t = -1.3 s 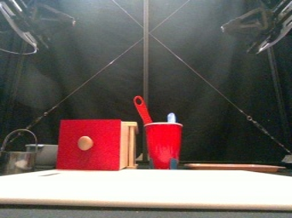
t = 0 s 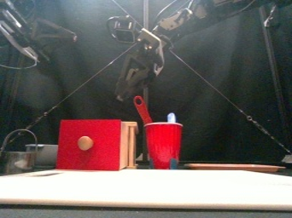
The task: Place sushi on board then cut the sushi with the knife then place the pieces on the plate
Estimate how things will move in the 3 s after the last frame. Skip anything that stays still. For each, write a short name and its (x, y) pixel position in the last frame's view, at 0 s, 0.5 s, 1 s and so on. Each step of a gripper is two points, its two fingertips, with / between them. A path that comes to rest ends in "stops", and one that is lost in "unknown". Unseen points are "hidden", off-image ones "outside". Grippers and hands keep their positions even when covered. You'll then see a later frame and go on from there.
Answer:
left gripper: (76, 36)/(75, 39) (70, 39)/(69, 42) (69, 41)/(68, 44) (68, 42)/(67, 45) (67, 42)/(66, 46) (65, 42)/(64, 45) (63, 39)/(62, 42)
right gripper: (119, 98)/(121, 99) (107, 112)/(104, 109) (104, 118)/(99, 117) (104, 123)/(97, 121) (103, 129)/(96, 125) (100, 128)/(97, 126) (95, 104)/(92, 102)

